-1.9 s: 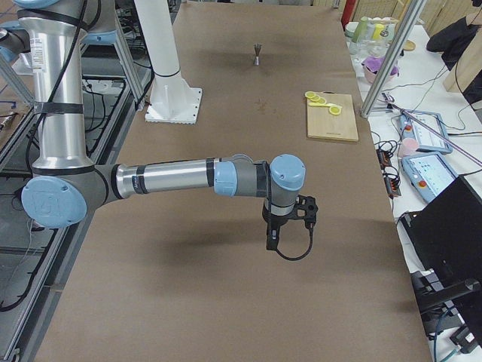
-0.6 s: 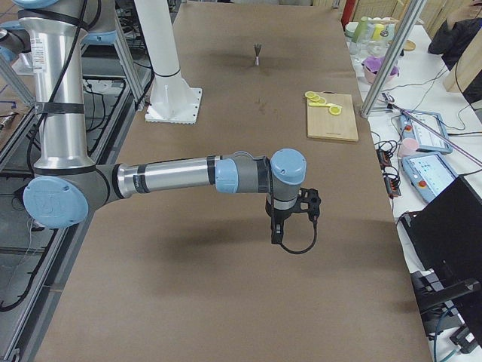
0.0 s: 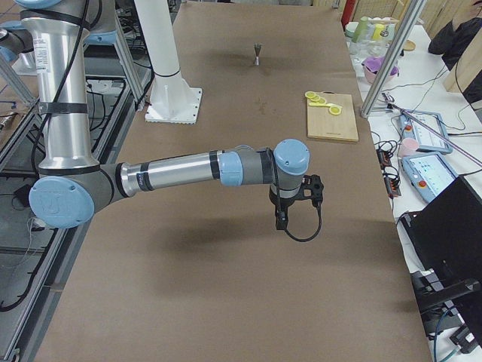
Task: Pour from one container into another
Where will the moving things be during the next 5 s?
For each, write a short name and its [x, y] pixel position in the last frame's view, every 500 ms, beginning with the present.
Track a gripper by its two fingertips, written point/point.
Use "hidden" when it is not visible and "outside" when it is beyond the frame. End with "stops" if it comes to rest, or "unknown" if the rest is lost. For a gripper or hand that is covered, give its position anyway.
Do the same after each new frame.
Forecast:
robot's left gripper: outside/[270, 1] outside/[272, 0] outside/[273, 4] outside/[272, 3] [275, 1]/[268, 5] [273, 2]/[264, 6] [273, 9]/[262, 16] [267, 11]/[258, 18] [263, 13]/[253, 20] [256, 25]/[247, 31] [252, 31]/[243, 39]
robot's right gripper: [278, 200]/[280, 225] [281, 191]/[284, 216] [282, 186]/[288, 210] [281, 178]/[296, 198] [276, 161]/[295, 174] [272, 162]/[291, 172] [274, 162]/[295, 170] [275, 166]/[296, 171] [278, 168]/[298, 171] [276, 167]/[297, 169] [274, 168]/[294, 169]

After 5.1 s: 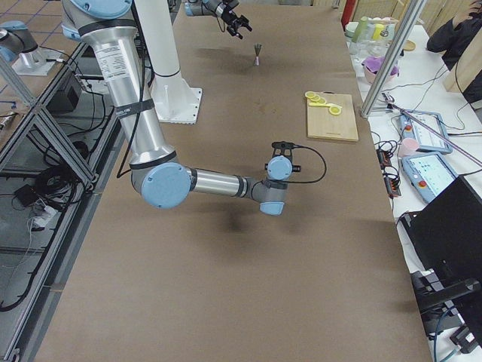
robot's left gripper: [251, 32]/[243, 39] [249, 39]/[242, 46] [247, 42]/[241, 50] [248, 44]/[245, 51] [249, 43]/[247, 51] [249, 45]/[247, 53] [252, 47]/[251, 55] [257, 50]/[256, 58] [261, 50]/[261, 58] [263, 52]/[263, 59] [264, 55]/[264, 58]
robot's right gripper: [274, 167]/[294, 169] [275, 166]/[294, 168] [276, 164]/[295, 167] [276, 165]/[294, 167] [276, 165]/[292, 167] [277, 165]/[290, 167] [279, 165]/[289, 167] [285, 161]/[295, 162] [291, 152]/[302, 154] [297, 139]/[308, 141] [300, 128]/[311, 130]

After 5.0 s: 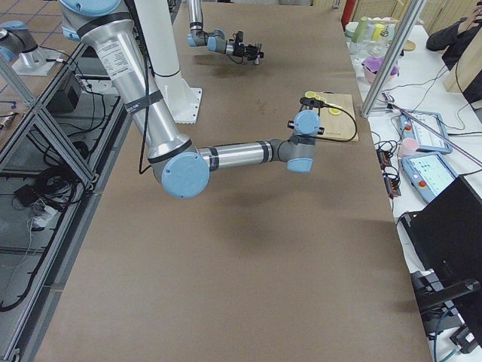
steel jigger: [258, 54] [258, 53] [263, 54] [272, 56] [289, 60] hidden hidden hidden hidden hidden hidden
robot's left gripper: [264, 55]/[264, 58] [264, 55]/[264, 57] [267, 55]/[267, 57] [276, 59]/[275, 61] [298, 62]/[298, 64] [312, 65]/[312, 67] [318, 64]/[317, 66] [318, 63]/[317, 66] [314, 66]/[313, 69] [308, 70]/[306, 73] [296, 78]/[295, 80]
robot's right gripper: [300, 128]/[311, 131] [300, 121]/[311, 124] [299, 116]/[311, 118] [301, 117]/[313, 119] [303, 107]/[315, 109] [299, 91]/[311, 94] [297, 79]/[309, 81] [294, 74]/[306, 77] [294, 75]/[305, 77] [290, 73]/[301, 75] [279, 72]/[290, 73]

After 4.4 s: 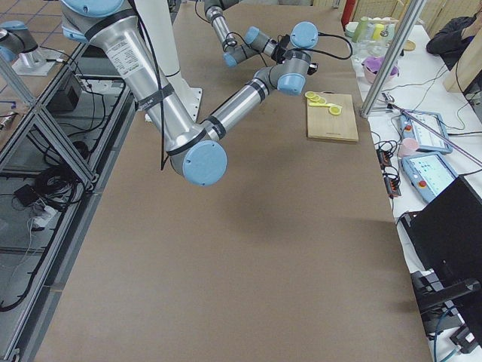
robot's left gripper: [309, 70]/[307, 73] [298, 77]/[296, 80] [291, 77]/[289, 80] [289, 76]/[287, 79] [288, 75]/[286, 78] [286, 79]/[283, 81] stops
robot's right gripper: [291, 74]/[303, 75] [281, 72]/[292, 73] [275, 74]/[286, 76] [273, 79]/[284, 80] [274, 78]/[285, 79] [280, 75]/[291, 76] [278, 76]/[289, 77] [276, 75]/[286, 76] [273, 76]/[284, 76] [273, 78]/[284, 79] [277, 76]/[287, 76]

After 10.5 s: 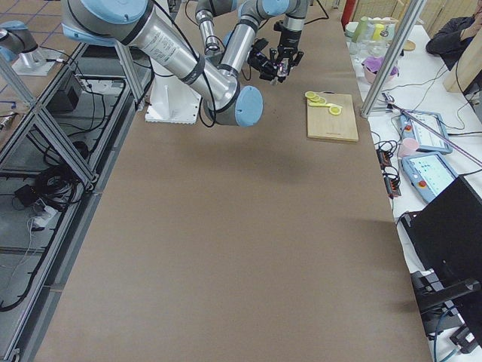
steel jigger: [277, 74] [277, 73] [278, 69] [280, 64] [279, 58] [276, 51] [273, 48] [270, 47] [267, 46] [265, 44] [263, 42]
small clear glass cup: [283, 68] [287, 71] [286, 89] [285, 109] [290, 124] [297, 136] hidden hidden hidden hidden hidden
robot's left gripper: [286, 78]/[284, 80] [286, 78]/[284, 80] [286, 77]/[284, 80] [286, 72]/[284, 75] [286, 62]/[284, 64] [284, 53]/[283, 55] [276, 48]/[276, 50] [273, 47]/[272, 49] [273, 48]/[272, 50] [272, 46]/[271, 48] [270, 44]/[270, 46]
robot's right gripper: [276, 75]/[286, 76] [280, 78]/[291, 77] [280, 97]/[291, 96] [279, 117]/[290, 115] [281, 127]/[293, 126] [290, 139]/[301, 139] [290, 149]/[301, 149] [289, 157]/[301, 156] [290, 161]/[301, 160] [287, 162]/[298, 161] [283, 165]/[294, 165]

